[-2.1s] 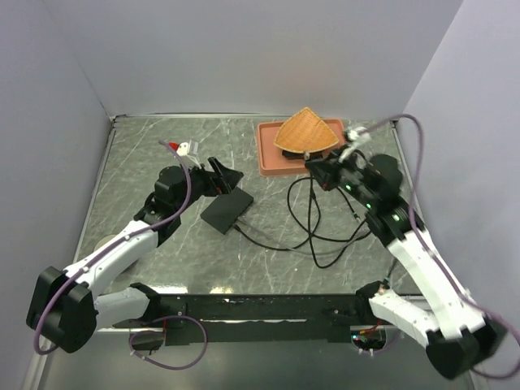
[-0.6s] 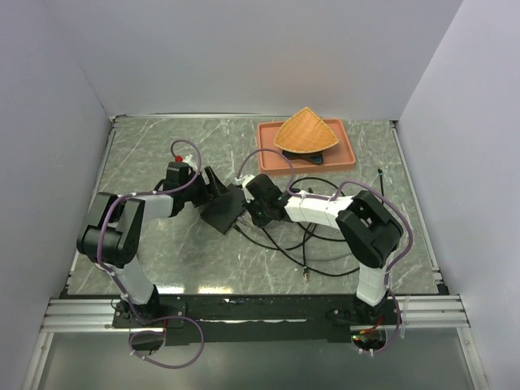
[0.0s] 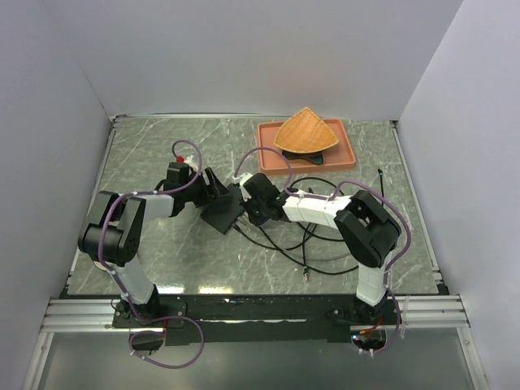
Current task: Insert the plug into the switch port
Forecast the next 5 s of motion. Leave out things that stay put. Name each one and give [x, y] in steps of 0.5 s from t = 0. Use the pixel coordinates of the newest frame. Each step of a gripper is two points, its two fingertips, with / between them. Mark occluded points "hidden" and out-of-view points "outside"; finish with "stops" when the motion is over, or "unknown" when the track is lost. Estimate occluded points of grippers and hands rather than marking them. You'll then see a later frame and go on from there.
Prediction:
robot's left gripper: [215, 199]/[229, 192] [216, 199]/[230, 193] [217, 198]/[230, 192] [218, 197]/[230, 191] [219, 197]/[230, 191] [220, 196]/[231, 191] [221, 194]/[230, 190] stops
robot's right gripper: [252, 220]/[253, 220] [249, 220]/[250, 219] [251, 218]/[251, 217] [250, 217]/[250, 216] [249, 217]/[249, 217] [248, 217]/[248, 217] [246, 215]/[247, 215] [247, 212]/[247, 212] stops

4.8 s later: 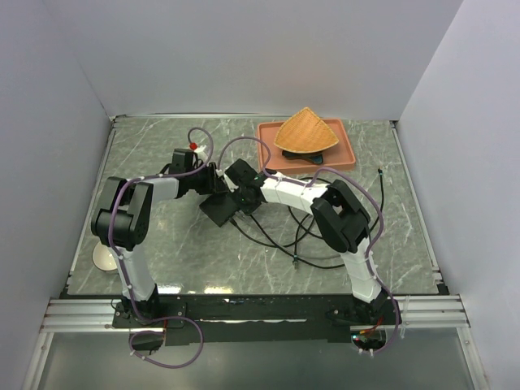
black cable with teal-banded plugs: [308, 225] [308, 224] [309, 224] [309, 225] [309, 225] [309, 227] [312, 233] stops
long black ethernet cable: [333, 211] [333, 211] [333, 211] [333, 211] [333, 211] [333, 211] [333, 211] [326, 202] [307, 172] [315, 154] [329, 192]
robot's left gripper: [223, 192]/[230, 192] [226, 190]/[233, 190] [223, 191]/[230, 190] [217, 198]/[234, 193] [199, 197]/[220, 190] [190, 177]/[211, 170] [190, 179]/[211, 171] [189, 179]/[210, 171] [185, 178]/[207, 170] [186, 179]/[207, 170] [188, 182]/[209, 173]
robot's right gripper: [246, 211]/[247, 210] [247, 209]/[248, 208] [246, 211]/[249, 209] [239, 211]/[255, 200] [257, 192]/[280, 180] [276, 204]/[295, 197] [289, 206]/[290, 206] [275, 208]/[275, 208] [248, 170]/[248, 170] [329, 151]/[329, 151] [287, 180]/[287, 180]

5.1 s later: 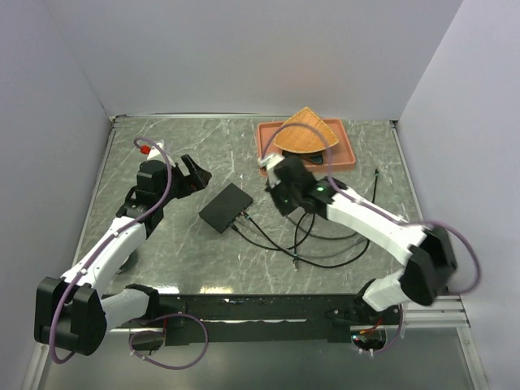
long black ethernet cable: [329, 208] [320, 222] [317, 221] [317, 221] [317, 221] [317, 221] [315, 219] [306, 208] [298, 209] [292, 221] [286, 222]
robot's left gripper: [188, 182]/[209, 174] [188, 183]/[209, 174] [190, 184]/[211, 176] [196, 185]/[216, 178] [195, 184]/[216, 177] [195, 184]/[216, 177] [194, 184]/[214, 178] [192, 184]/[213, 177] [203, 179]/[219, 175] [218, 172]/[225, 174] [237, 182]/[241, 189]
robot's right gripper: [277, 205]/[277, 205] [273, 220]/[293, 205] [325, 200]/[349, 202] [350, 188]/[371, 196] [359, 182]/[376, 191] [358, 177]/[374, 185] [367, 181]/[368, 181] [367, 170]/[367, 170] [294, 155]/[294, 155] [261, 191]/[261, 191] [249, 199]/[249, 199]

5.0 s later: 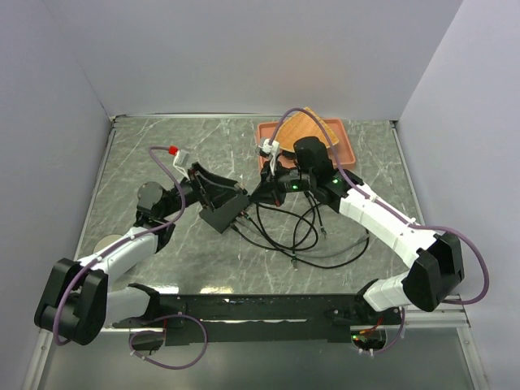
long black ethernet cable: [286, 222] [284, 220] [283, 219] [281, 218] [281, 217] [281, 217] [284, 216] [303, 231] [317, 248] [297, 260] [296, 262]
robot's left gripper: [237, 182]/[241, 189] [243, 183]/[243, 184] [237, 167]/[237, 167] [232, 170]/[232, 170] [231, 170]/[232, 170] [231, 170]/[231, 169] [226, 178]/[235, 167] [212, 179]/[225, 168] [195, 184]/[212, 172] [200, 196]/[216, 185] [211, 194]/[225, 185]
robot's right gripper: [249, 199]/[249, 199] [248, 200]/[249, 200] [246, 189]/[265, 169] [237, 193]/[251, 180] [237, 182]/[245, 175] [237, 179]/[237, 179] [263, 163]/[263, 163] [428, 102]/[428, 102] [274, 180]/[274, 180] [263, 212]/[263, 212] [264, 215]/[264, 215]

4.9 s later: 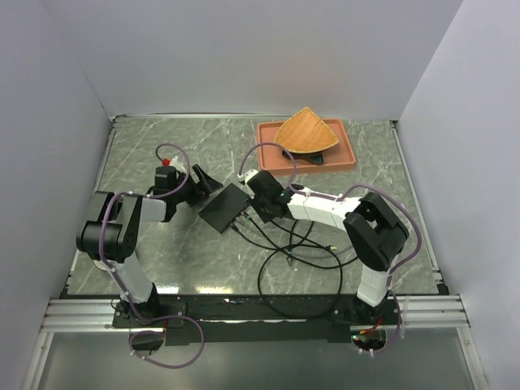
long black ethernet cable: [297, 262] [293, 262] [287, 261] [286, 261] [285, 261] [284, 260] [284, 258] [284, 256] [286, 253] stops
robot's left gripper: [208, 195]/[222, 185] [215, 194]/[225, 187] [217, 194]/[226, 188] [219, 194]/[227, 188] [219, 194]/[227, 189] [220, 194]/[227, 189] stops
robot's right gripper: [264, 215]/[264, 215] [259, 215]/[259, 215] [257, 216]/[257, 216] [257, 216]/[257, 216] [255, 215]/[255, 215] [255, 213]/[255, 213] [256, 212]/[256, 212] [255, 210]/[255, 210] stops

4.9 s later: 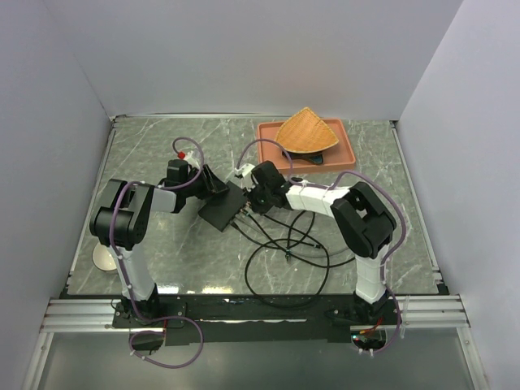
black network switch: [224, 206] [224, 204] [223, 202] [222, 200] [222, 198] [222, 195] [223, 193] [224, 199] stops
black cable with teal-banded plugs: [309, 232] [308, 231] [307, 229] [307, 227] [306, 225] [305, 223] [305, 222] [310, 219] stops
long black ethernet cable: [286, 252] [285, 250] [284, 246] [284, 243] [283, 241] [282, 239] [280, 237] [289, 235] [293, 236] stops
short black cable: [283, 227] [283, 226] [284, 224] [283, 222] [283, 220] [283, 218] stops
robot's left gripper: [222, 190]/[229, 187] [221, 188]/[228, 185] [221, 187]/[228, 185] [220, 186]/[227, 184] [220, 183]/[226, 182] [221, 179]/[228, 178] [222, 178]/[230, 177] [220, 186]/[232, 184] [204, 198]/[223, 190] [189, 179]/[209, 173] [179, 173]/[199, 166]
robot's right gripper: [253, 209]/[253, 209] [253, 205]/[253, 205] [252, 204]/[252, 204] [251, 202]/[251, 202] [249, 199]/[249, 199] [249, 196]/[249, 196] [250, 195]/[250, 195] [247, 198]/[254, 191] [242, 189]/[259, 174] [247, 184]/[269, 169] [256, 185]/[278, 171]

